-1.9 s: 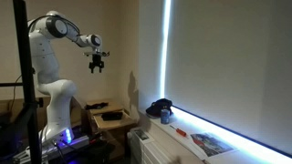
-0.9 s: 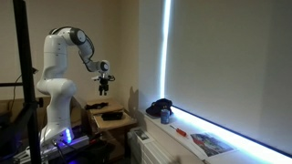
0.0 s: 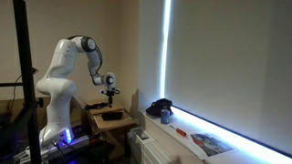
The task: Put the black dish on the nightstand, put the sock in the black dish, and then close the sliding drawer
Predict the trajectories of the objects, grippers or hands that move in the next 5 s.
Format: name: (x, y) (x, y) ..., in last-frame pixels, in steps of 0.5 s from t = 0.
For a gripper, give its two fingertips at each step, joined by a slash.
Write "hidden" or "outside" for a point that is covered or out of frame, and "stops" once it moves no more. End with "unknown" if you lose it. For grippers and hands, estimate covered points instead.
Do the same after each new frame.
black dish: (112, 116) (112, 116) (112, 116) (114, 116) (116, 115) (115, 113) (111, 103) (110, 101) (110, 102) (110, 106) (110, 106)
gripper: (111, 107)/(110, 106) (112, 114)/(112, 112) (112, 117)/(112, 115) (112, 120)/(113, 118) (115, 119)/(115, 118) (115, 115)/(115, 115) (112, 105)/(112, 104) (111, 102)/(111, 102) (111, 104)/(111, 103) (111, 109)/(111, 108) (111, 109)/(110, 108)

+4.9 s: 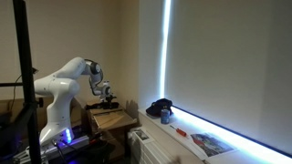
black sock: (97, 106) (97, 106) (97, 106) (97, 106) (97, 106) (97, 106) (97, 106) (97, 103) (96, 100) (99, 99) (102, 98)
gripper: (111, 109)/(111, 108) (110, 103)/(108, 103) (100, 95)/(96, 94) (94, 96)/(89, 94) (89, 103)/(84, 101) (92, 108)/(87, 107) (93, 107)/(91, 107) (93, 106)/(93, 106) (92, 97)/(91, 97) (99, 86)/(99, 86) (102, 83)/(102, 83)

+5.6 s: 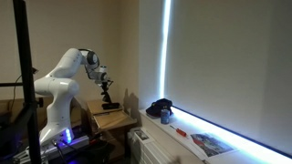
black sock: (106, 97) (107, 101) (108, 104) (107, 105) (105, 105) stops
gripper: (106, 93)/(105, 92) (103, 101)/(103, 100) (105, 103)/(105, 103) (102, 104)/(100, 103) (101, 102)/(97, 100) (101, 101)/(96, 99) (99, 92)/(95, 91) (103, 89)/(100, 88) (101, 102)/(102, 101) (103, 106)/(106, 106) (114, 120)/(121, 119)

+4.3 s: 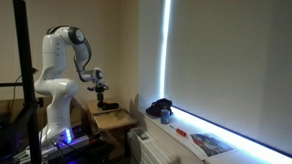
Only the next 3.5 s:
wooden sliding drawer: (114, 120) (114, 120) (114, 120) (114, 120) (114, 120) (113, 119) (109, 116) (107, 113)
gripper: (101, 104)/(102, 104) (112, 115)/(116, 114) (113, 128)/(121, 127) (111, 132)/(120, 130) (111, 134)/(119, 132) (113, 137)/(121, 133) (107, 127)/(112, 123) (101, 116)/(104, 113)

